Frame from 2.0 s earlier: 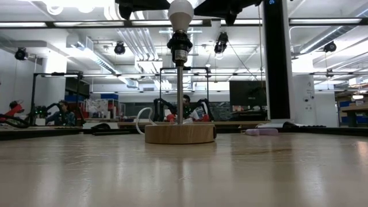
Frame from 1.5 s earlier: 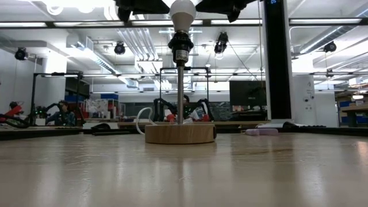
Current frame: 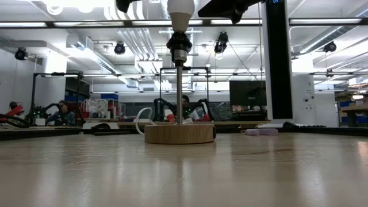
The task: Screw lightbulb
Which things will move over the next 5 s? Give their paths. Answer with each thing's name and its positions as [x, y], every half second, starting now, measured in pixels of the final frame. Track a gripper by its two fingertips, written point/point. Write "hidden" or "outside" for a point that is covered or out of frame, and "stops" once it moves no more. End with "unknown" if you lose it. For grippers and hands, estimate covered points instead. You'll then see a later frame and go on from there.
robot's left gripper: outside outside outside [162, 1]/[162, 1] [163, 6]/[163, 6] outside [163, 7]/[163, 7] [164, 9]/[164, 9] [164, 12]/[164, 12] [163, 14]/[163, 14] [158, 15]/[158, 15]
robot's right gripper: [199, 14]/[199, 14] [198, 12]/[198, 12] [204, 8]/[204, 8] [197, 8]/[197, 8] [194, 8]/[194, 8] [199, 6]/[199, 6] [191, 1]/[191, 1] [190, 8]/[190, 8] [190, 6]/[190, 6] [192, 6]/[192, 6] [199, 6]/[199, 6]

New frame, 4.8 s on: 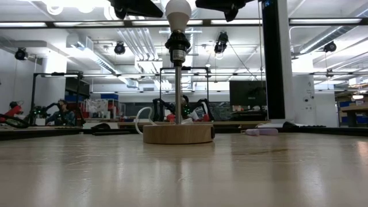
robot's left gripper: [162, 15]/[162, 15] [159, 8]/[159, 8] [163, 8]/[163, 8] [163, 13]/[163, 13] [159, 15]/[159, 15] [162, 11]/[162, 11] [160, 20]/[160, 20] [157, 17]/[157, 17] [161, 11]/[161, 11] [163, 14]/[163, 14] [165, 9]/[165, 9]
robot's right gripper: [196, 4]/[196, 4] [200, 4]/[200, 4] [194, 12]/[194, 12] [192, 9]/[192, 9] [198, 14]/[198, 14] [195, 11]/[195, 11] [194, 14]/[194, 14] [196, 14]/[196, 14] [193, 19]/[193, 19] [192, 21]/[192, 21] [194, 18]/[194, 18]

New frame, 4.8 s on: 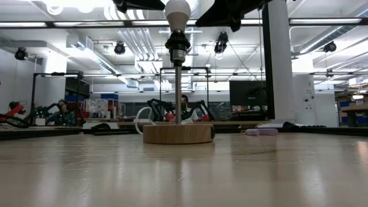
robot's left gripper: [163, 8]/[163, 8] [166, 11]/[166, 11] [161, 14]/[161, 14] [166, 6]/[166, 6] [166, 9]/[166, 9] [161, 9]/[161, 9] [165, 11]/[165, 11] [162, 14]/[162, 14] [167, 6]/[167, 6] [167, 9]/[167, 9] [166, 5]/[166, 5]
robot's right gripper: [197, 24]/[197, 24] [193, 16]/[193, 16] [198, 20]/[198, 20] [198, 11]/[198, 11] [192, 14]/[192, 14] [196, 16]/[196, 16] [192, 10]/[192, 10] [194, 9]/[194, 9] [195, 14]/[195, 14] [193, 10]/[193, 10] [198, 14]/[198, 14]

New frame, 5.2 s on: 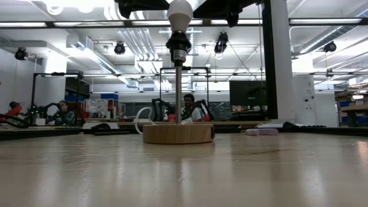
robot's left gripper: [168, 8]/[168, 8] [165, 13]/[165, 13] [168, 11]/[168, 11] [167, 16]/[167, 16] [165, 8]/[165, 8] [167, 14]/[167, 14] [160, 25]/[160, 25] [165, 7]/[165, 7] [166, 12]/[166, 12] [158, 16]/[158, 16] [166, 14]/[166, 14]
robot's right gripper: [194, 14]/[194, 14] [195, 11]/[195, 11] [196, 11]/[196, 11] [192, 7]/[192, 7] [199, 14]/[199, 14] [191, 16]/[191, 16] [193, 14]/[193, 14] [197, 20]/[197, 20] [193, 11]/[193, 11] [202, 14]/[202, 14] [193, 18]/[193, 18]

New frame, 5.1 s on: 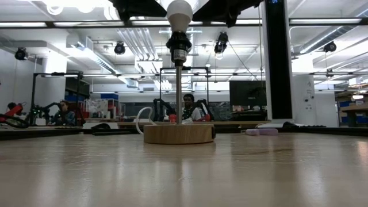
robot's right gripper: [192, 17]/[192, 17] [192, 11]/[192, 11] [195, 18]/[195, 18] [193, 8]/[193, 8] [200, 26]/[200, 26] [193, 15]/[193, 15] [193, 9]/[193, 9] [195, 19]/[195, 19] [193, 12]/[193, 12] [198, 21]/[198, 21] [193, 13]/[193, 13]

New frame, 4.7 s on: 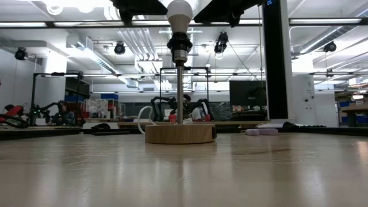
robot's left gripper: [166, 12]/[166, 12] [165, 19]/[165, 19] [163, 15]/[163, 15] [163, 21]/[163, 21] [163, 14]/[163, 14] [163, 13]/[163, 13] [164, 15]/[164, 15] [164, 21]/[164, 21] [160, 12]/[160, 12] [161, 8]/[161, 8] outside
robot's right gripper: [195, 20]/[195, 20] [192, 8]/[192, 8] [198, 24]/[198, 24] [191, 9]/[191, 9] [198, 10]/[198, 10] [198, 15]/[198, 15] [193, 17]/[193, 17] [192, 14]/[192, 14] [195, 20]/[195, 20] [195, 20]/[195, 20] [196, 23]/[196, 23]

